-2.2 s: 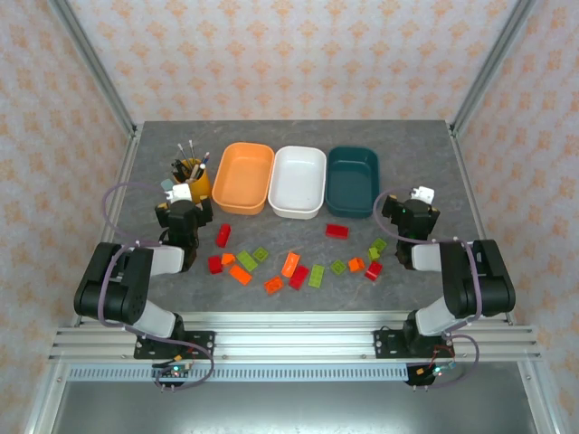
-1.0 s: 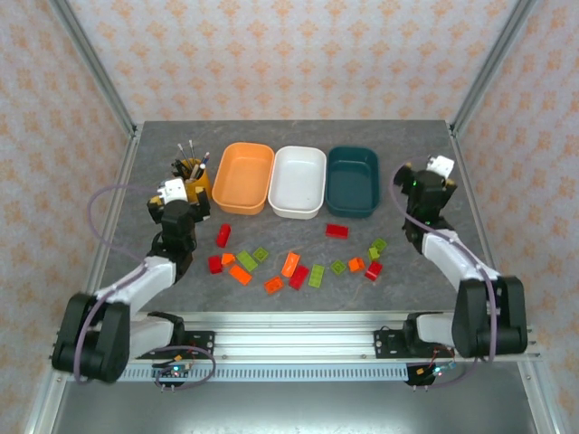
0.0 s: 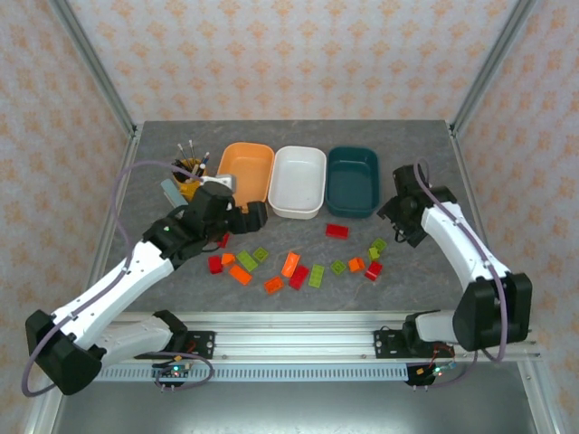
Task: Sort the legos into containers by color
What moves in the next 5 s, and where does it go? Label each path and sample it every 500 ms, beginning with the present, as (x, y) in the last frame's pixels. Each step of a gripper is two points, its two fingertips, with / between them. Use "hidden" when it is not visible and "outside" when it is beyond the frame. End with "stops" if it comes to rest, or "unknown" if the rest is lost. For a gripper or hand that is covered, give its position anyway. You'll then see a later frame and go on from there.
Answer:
small green square brick: (379, 244) (379, 244) (380, 244) (378, 238) (366, 210) (356, 187) (356, 185) hidden (356, 185) (356, 185) hidden
long red brick: (223, 235) hidden hidden hidden hidden (223, 235) (223, 235) (223, 235) (223, 235) (221, 222) (232, 193)
robot's left gripper: (227, 211)/(260, 208) (261, 221)/(293, 224) (264, 217)/(296, 220) (267, 208)/(299, 210) (268, 175)/(300, 169) (267, 176)/(298, 169) (219, 205)/(250, 201) (203, 232)/(228, 234) (215, 237)/(229, 238) (217, 231)/(224, 232) (227, 181)/(233, 181)
robot's right gripper: (389, 217)/(409, 236) (375, 234)/(392, 249) (376, 241)/(386, 251) (384, 230)/(391, 238) (365, 183)/(373, 190) (350, 182)/(363, 191) (327, 163)/(345, 174) (292, 220)/(309, 222) (286, 219)/(302, 221) (284, 215)/(300, 216) (283, 192)/(299, 194)

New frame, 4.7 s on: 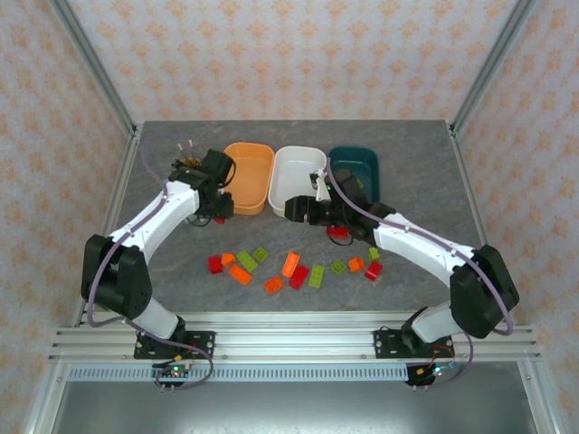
long red brick: (220, 212) (240, 181) (237, 192) (237, 192) (237, 192) (237, 192) (237, 192) (237, 192) hidden hidden (237, 192)
small orange square brick: (356, 264) (356, 264) (356, 264) (356, 264) (356, 264) (356, 264) hidden hidden (298, 193) stops
robot's left gripper: (216, 213)/(223, 213) (236, 181)/(242, 181) (230, 192)/(244, 192) (237, 166)/(262, 164) (247, 220)/(273, 219) (244, 219)/(270, 218) (245, 220)/(271, 219) (242, 218)/(268, 214) (229, 199)/(255, 186) (226, 198)/(252, 185) (196, 238)/(223, 224)
robot's right gripper: (285, 209)/(301, 211) (281, 183)/(298, 187) (285, 185)/(303, 191) (337, 218)/(353, 230) (352, 246)/(360, 270) (352, 254)/(357, 275) (355, 262)/(357, 273) (344, 209)/(349, 217) (296, 190)/(303, 194) (289, 190)/(304, 196) (273, 183)/(294, 184)

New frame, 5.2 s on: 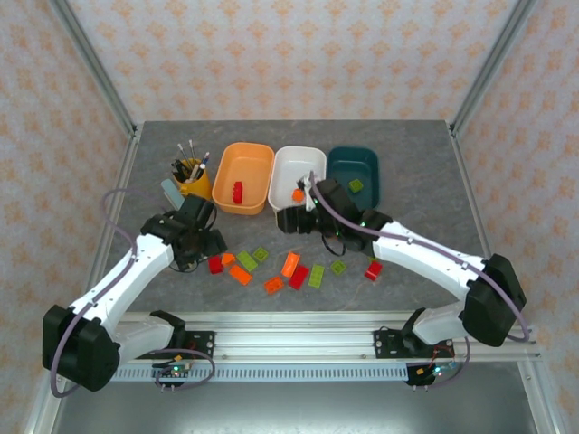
short red brick: (215, 264) (215, 264) (215, 265) (214, 258) (225, 234) (246, 200) (250, 194) (250, 196) (250, 196) (250, 196) hidden
robot's left gripper: (193, 260)/(218, 248) (204, 274)/(231, 271) (206, 266)/(224, 264) (211, 267)/(221, 266) (221, 208)/(232, 206) (245, 192)/(254, 191) (240, 196)/(257, 196) (242, 176)/(267, 172) (236, 232)/(262, 226) (237, 228)/(264, 222) (239, 225)/(265, 218)
robot's right gripper: (280, 215)/(300, 210) (278, 229)/(297, 223) (277, 228)/(296, 222) (276, 225)/(294, 221) (270, 194)/(289, 190) (282, 175)/(301, 177) (297, 181)/(318, 185) (361, 211)/(383, 218) (364, 250)/(382, 253) (368, 258)/(378, 259) (369, 244)/(375, 244)

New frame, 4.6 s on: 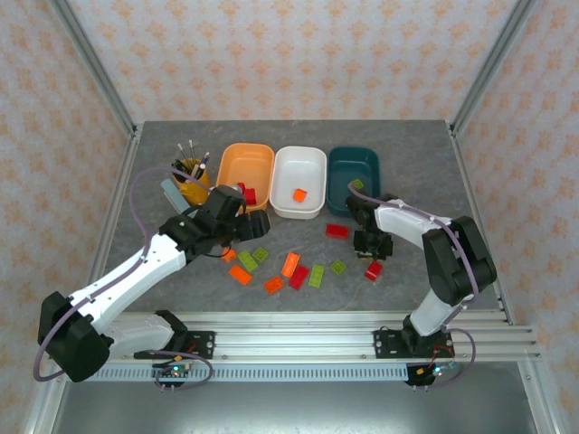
small lime green brick: (373, 254) hidden (348, 194) (348, 194) hidden hidden (347, 194) (347, 194) (347, 194) hidden (347, 194)
small orange square brick: (228, 255) (228, 255) (228, 255) (228, 255) (228, 255) (228, 255) (228, 255) (228, 256) (234, 240) (242, 212) hidden
robot's left gripper: (238, 228)/(264, 222) (240, 218)/(267, 212) (244, 203)/(271, 196) (236, 213)/(263, 206) (207, 241)/(233, 229) (215, 261)/(238, 246) (219, 264)/(235, 248) (222, 265)/(230, 255) (223, 260)/(230, 253) (262, 187)/(271, 183) (284, 194)/(293, 193)
robot's right gripper: (369, 257)/(377, 258) (365, 221)/(371, 222) (349, 197)/(354, 198) (340, 197)/(356, 200) (310, 189)/(328, 190) (289, 232)/(305, 229) (289, 232)/(305, 230) (288, 233)/(305, 231) (280, 232)/(294, 229) (320, 185)/(340, 189) (344, 172)/(365, 181)

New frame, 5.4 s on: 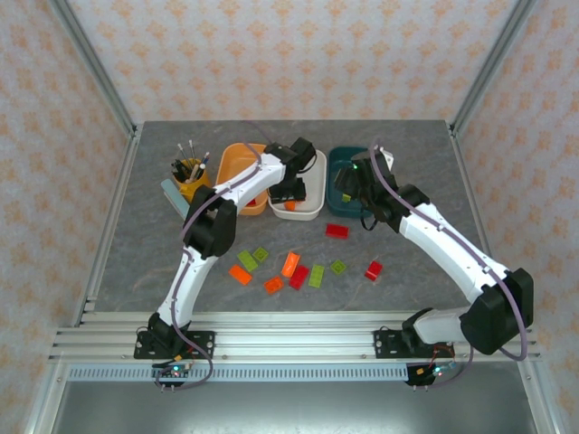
small green square brick: (337, 267) (337, 267) (337, 267) (337, 267) (340, 267) (341, 267) hidden (361, 197) (362, 198) hidden hidden
robot's left gripper: (280, 202)/(295, 200) (278, 189)/(299, 186) (249, 188)/(276, 183) (222, 235)/(249, 230) (223, 235)/(250, 229) (229, 232)/(254, 226) (250, 197)/(276, 190) (249, 198)/(275, 191) (232, 220)/(258, 211) (250, 244)/(275, 243) (227, 273)/(249, 265)
robot's right gripper: (345, 177)/(366, 186) (347, 183)/(368, 192) (337, 212)/(359, 219) (334, 271)/(357, 267) (336, 273)/(351, 270) (338, 254)/(345, 253) (356, 192)/(363, 193) (356, 197)/(369, 200) (343, 171)/(359, 175) (329, 220)/(344, 222) (326, 237)/(341, 239)

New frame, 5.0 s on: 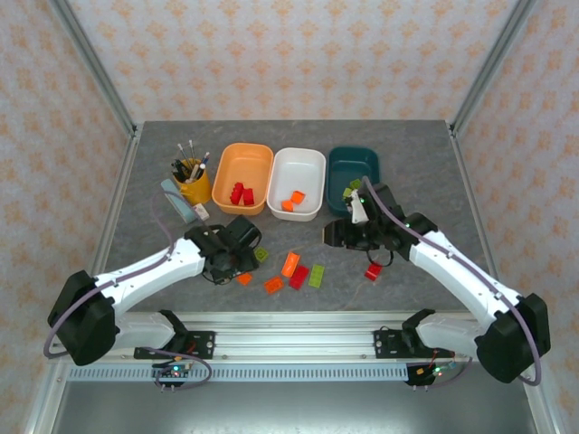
long orange brick: (240, 274) (240, 274) (240, 274) (240, 275) hidden hidden (309, 202) stops
robot's left gripper: (227, 273)/(249, 265) (228, 282)/(246, 269) (235, 285)/(250, 275) (239, 280)/(247, 276) (243, 238)/(252, 236) (305, 195)/(312, 194) (303, 205)/(313, 205) (295, 191)/(315, 191) (254, 212)/(277, 211) (232, 257)/(254, 256) (230, 255)/(252, 254)
robot's right gripper: (326, 237)/(340, 239) (311, 245)/(326, 245) (309, 244)/(324, 244) (309, 244)/(324, 244) (317, 210)/(332, 213) (344, 173)/(356, 185) (348, 169)/(359, 183) (349, 184)/(362, 195) (332, 245)/(349, 251) (317, 263)/(338, 271) (312, 262)/(330, 271)

